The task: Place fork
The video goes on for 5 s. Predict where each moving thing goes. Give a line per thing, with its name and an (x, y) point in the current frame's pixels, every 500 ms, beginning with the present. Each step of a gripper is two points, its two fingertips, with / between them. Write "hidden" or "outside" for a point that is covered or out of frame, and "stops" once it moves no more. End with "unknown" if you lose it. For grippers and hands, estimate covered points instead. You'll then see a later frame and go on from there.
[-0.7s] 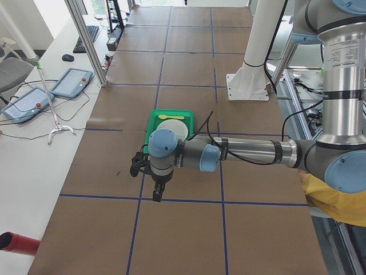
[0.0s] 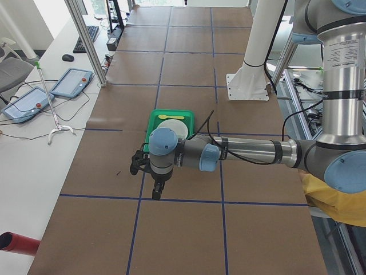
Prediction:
pale plastic fork: (172, 136) (172, 136) (172, 136) (172, 136) (172, 136) (172, 136) (172, 136) (172, 136) (170, 139) (168, 142) (166, 145)
black robot gripper: (156, 200)/(157, 197) (159, 180)/(160, 177) (162, 160)/(163, 157) (165, 140)/(166, 137) (170, 139)/(170, 135) (171, 138)/(172, 135) (172, 138)/(172, 135) (173, 138)/(173, 135) (171, 141)/(172, 138) (170, 145)/(170, 142) (168, 149)/(168, 146)

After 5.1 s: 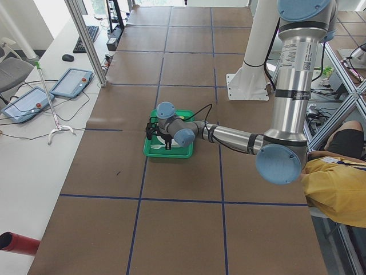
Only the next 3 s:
black robot gripper: (168, 150)/(168, 147) (167, 152)/(167, 149) (169, 154)/(169, 151) (168, 167)/(169, 164) (164, 191)/(165, 187) (163, 204)/(164, 201) (164, 210)/(165, 206)

